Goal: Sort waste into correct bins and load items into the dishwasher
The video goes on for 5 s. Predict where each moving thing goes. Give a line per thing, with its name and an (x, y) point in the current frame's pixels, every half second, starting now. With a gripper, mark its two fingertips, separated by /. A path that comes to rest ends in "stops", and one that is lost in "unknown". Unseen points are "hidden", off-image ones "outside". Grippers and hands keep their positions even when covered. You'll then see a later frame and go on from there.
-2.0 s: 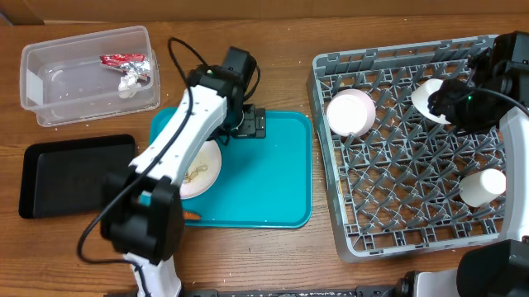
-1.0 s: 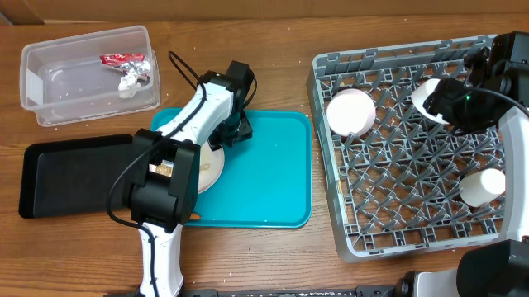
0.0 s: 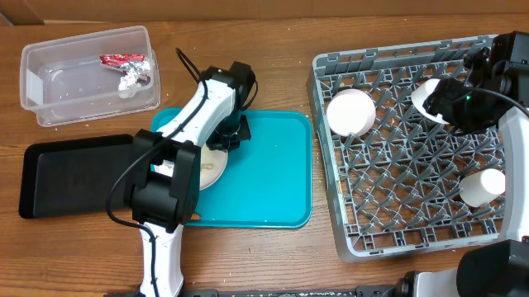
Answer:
pale pink plate: (191, 156) (185, 148) (161, 143) (133, 144) (120, 152) (115, 152) (110, 152) (113, 139) (122, 129) (122, 135) (111, 144)
rice and peanut scraps: (186, 161) (179, 153) (156, 149) (128, 148) (111, 157) (103, 165) (95, 173) stops
robot's left gripper: (226, 150)/(226, 150) (222, 138)/(222, 138) (195, 126)/(195, 126) (162, 124)/(163, 124) (144, 123)/(144, 123) (124, 118)/(124, 118) (113, 138)/(113, 138) (121, 119)/(121, 119) (123, 119)/(123, 119) (123, 124)/(123, 124) (106, 134)/(106, 134)

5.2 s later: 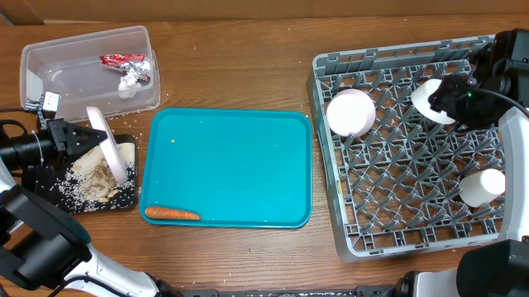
pale pink plate: (107, 145) (136, 126) (212, 134) (226, 154) (225, 154) (225, 153) (224, 154) (315, 95) (430, 21) (422, 71) (393, 103)
robot's left gripper: (106, 134)/(106, 134) (143, 119)/(143, 119) (235, 127)/(235, 127) (242, 154)/(260, 153) (149, 129)/(186, 114) (100, 142)/(138, 115) stops
robot's right gripper: (430, 103)/(454, 111) (430, 103)/(453, 112) (430, 103)/(453, 112) (426, 104)/(452, 113) (328, 104)/(358, 100) (245, 144)/(271, 136) (257, 161)/(263, 159) (292, 133)/(292, 133) (453, 65)/(453, 65) (445, 106)/(445, 106) (368, 119)/(401, 122)

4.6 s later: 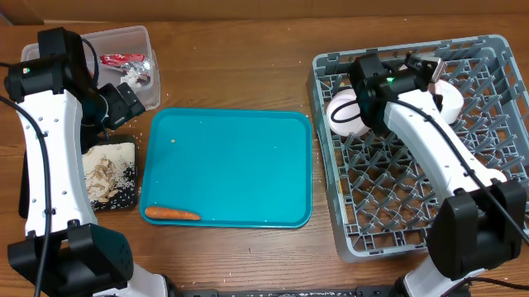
pale pink plate: (420, 81) (387, 108) hidden (385, 112) stops
orange carrot: (172, 214) (172, 214) (172, 214) (172, 214) (172, 213) (173, 209) (175, 205) (177, 201) (178, 199) (172, 194) (116, 172)
robot's left gripper: (100, 142)/(138, 115) (100, 142)/(138, 115) (103, 155)/(142, 128) (143, 202)/(184, 177) (148, 225)/(179, 192) (160, 226)/(187, 195) (164, 218)/(190, 188) (171, 207)/(184, 191) (173, 204)/(180, 195) (170, 199)/(175, 194) (113, 173)/(117, 167)
robot's right gripper: (439, 111)/(439, 111) (362, 121)/(397, 125) (315, 117)/(359, 114) (368, 121)/(412, 129) (390, 124)/(433, 137) stops

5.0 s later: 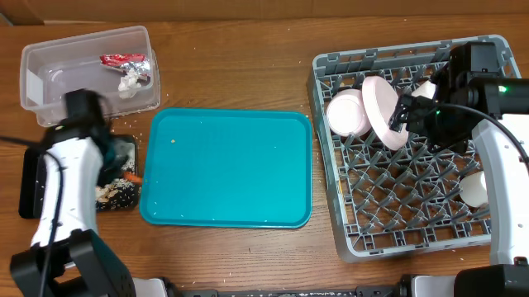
orange carrot: (116, 172) (83, 173) (88, 183) (89, 184) hidden (89, 185) stops
robot's left gripper: (113, 173)/(117, 167) (77, 177)/(80, 170) (86, 191)/(95, 176) (89, 148)/(109, 128) (137, 186)/(167, 173) (124, 198)/(170, 181) (118, 221)/(164, 202) stops
robot's right gripper: (390, 127)/(433, 138) (390, 125)/(433, 137) (390, 125)/(433, 137) (379, 92)/(418, 102) (380, 132)/(421, 141) (404, 151)/(454, 154) (408, 167)/(459, 170) (407, 172)/(458, 174) (396, 175)/(444, 171) (383, 170)/(427, 164) (383, 170)/(427, 164)

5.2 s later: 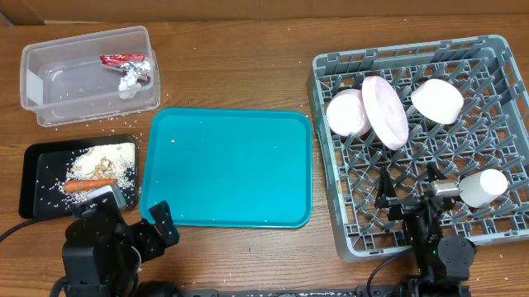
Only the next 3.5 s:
robot's left gripper: (119, 224)/(165, 205) (119, 225)/(165, 205) (123, 195)/(169, 186) (137, 177)/(181, 173) stops

